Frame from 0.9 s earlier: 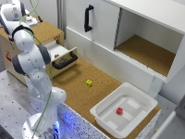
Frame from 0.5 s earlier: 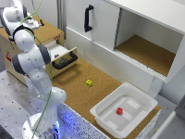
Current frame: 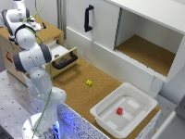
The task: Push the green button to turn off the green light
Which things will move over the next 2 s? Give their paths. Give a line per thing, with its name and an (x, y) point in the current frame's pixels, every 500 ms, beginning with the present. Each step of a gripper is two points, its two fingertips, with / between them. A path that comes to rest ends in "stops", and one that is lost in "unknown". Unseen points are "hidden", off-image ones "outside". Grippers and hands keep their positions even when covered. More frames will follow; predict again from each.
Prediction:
gripper: (26, 38)/(26, 38) (30, 32)/(30, 33) (36, 29)/(31, 30) (46, 31)/(35, 31) (53, 34)/(43, 33)

